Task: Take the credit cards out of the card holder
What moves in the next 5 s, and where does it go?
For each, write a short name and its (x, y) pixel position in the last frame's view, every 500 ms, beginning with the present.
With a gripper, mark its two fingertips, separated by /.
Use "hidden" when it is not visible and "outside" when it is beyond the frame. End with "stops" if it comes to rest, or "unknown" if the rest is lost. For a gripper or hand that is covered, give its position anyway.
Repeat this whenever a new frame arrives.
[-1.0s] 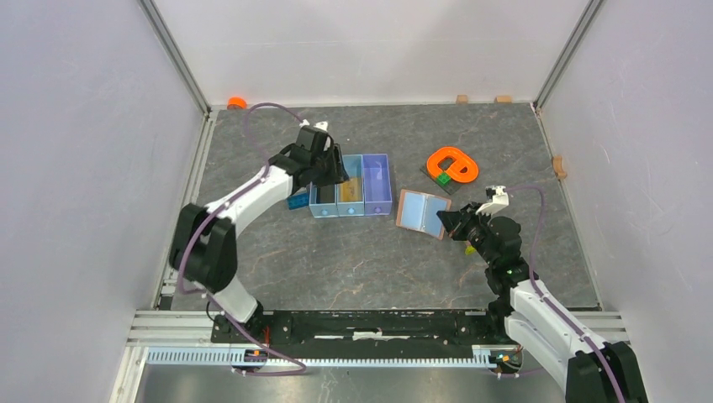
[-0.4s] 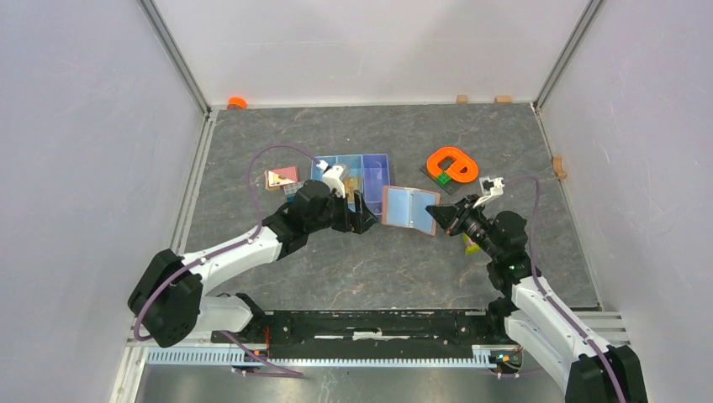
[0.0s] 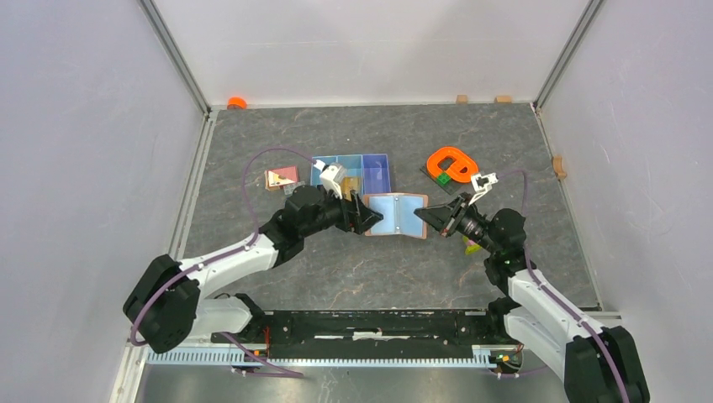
brown card holder: (397, 215) (392, 222) (395, 226) (403, 229) (407, 231) (397, 230) stops
robot's left gripper: (365, 209)/(382, 215) (390, 221)/(390, 221) (391, 219)/(396, 221) (370, 214)/(388, 218) (359, 205)/(379, 208) (358, 204)/(378, 208) (356, 205)/(376, 208) (351, 205)/(371, 208) (345, 203)/(365, 206) (315, 195)/(345, 196) (286, 188)/(317, 187)
robot's right gripper: (417, 209)/(417, 209) (401, 216)/(401, 216) (404, 210)/(405, 210) (422, 212)/(423, 212) (394, 226)/(415, 218) (387, 232)/(403, 226) (388, 229)/(400, 224) (398, 230)/(399, 230) (411, 211)/(413, 211) (444, 211)/(476, 208) (471, 212)/(503, 211)

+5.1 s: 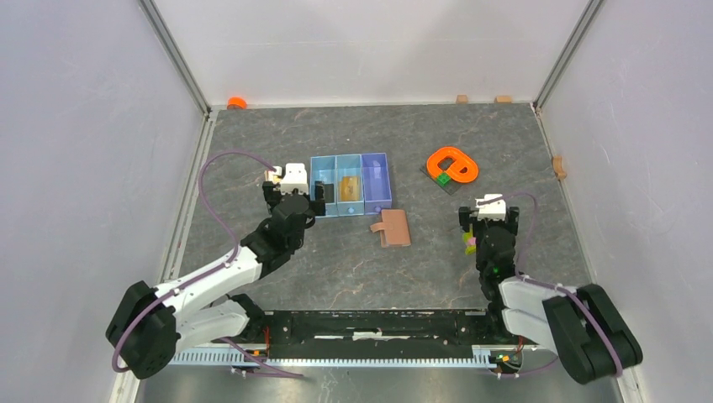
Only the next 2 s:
robot's left gripper: (284, 190)/(315, 189) (282, 189)/(313, 190) (249, 201)/(278, 198) (259, 193)/(286, 194) (246, 191)/(275, 187)
robot's right gripper: (472, 206)/(505, 206) (482, 197)/(516, 200) stops

